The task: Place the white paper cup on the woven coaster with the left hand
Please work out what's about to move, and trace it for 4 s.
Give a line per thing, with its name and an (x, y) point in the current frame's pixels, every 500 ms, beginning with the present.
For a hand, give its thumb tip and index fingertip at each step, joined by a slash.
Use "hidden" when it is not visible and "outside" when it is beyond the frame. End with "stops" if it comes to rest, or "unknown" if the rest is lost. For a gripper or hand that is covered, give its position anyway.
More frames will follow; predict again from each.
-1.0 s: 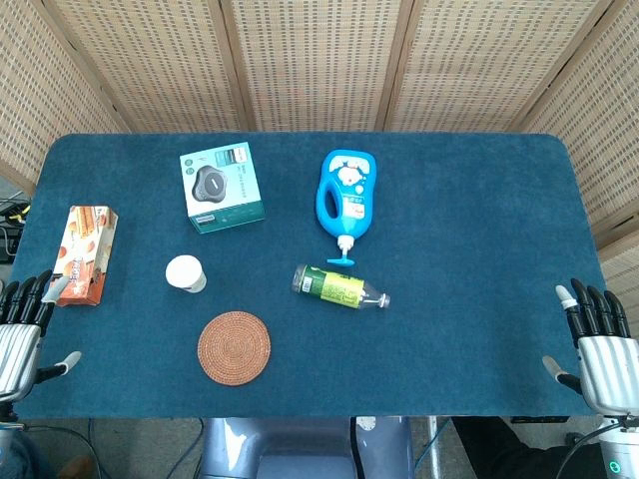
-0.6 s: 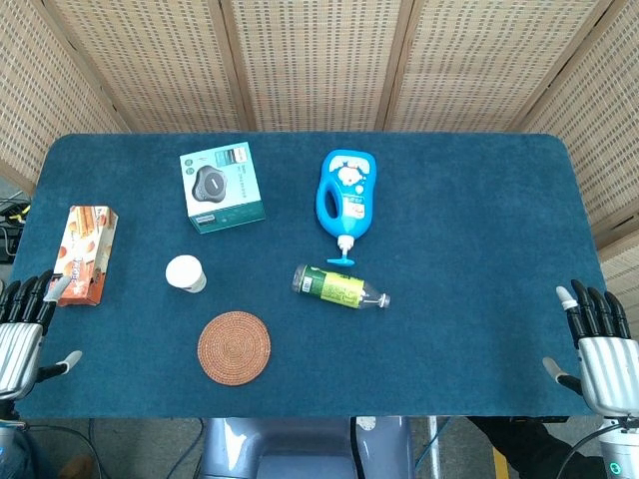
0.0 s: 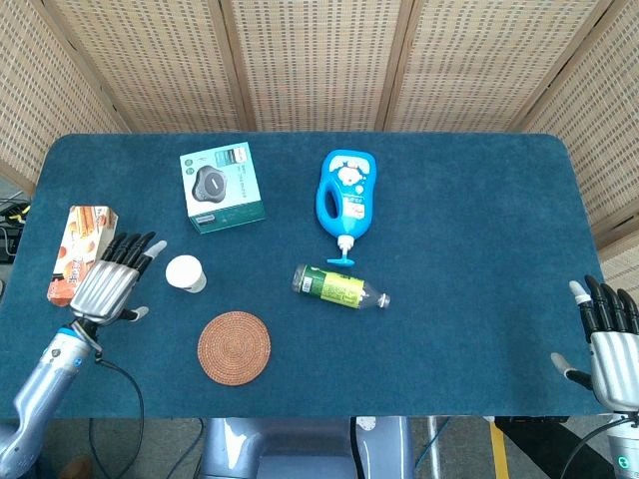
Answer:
white paper cup: (186, 273) (186, 273) (187, 271) (183, 266) (209, 320) (234, 345) stops
left robot hand: (146, 309)/(165, 242) (181, 297)/(201, 237) (187, 287)/(204, 237) (186, 282)/(198, 237) (204, 339)/(233, 295) (228, 363)/(257, 322) (223, 363)/(262, 314) (169, 352)/(190, 289) (129, 343)/(135, 271)

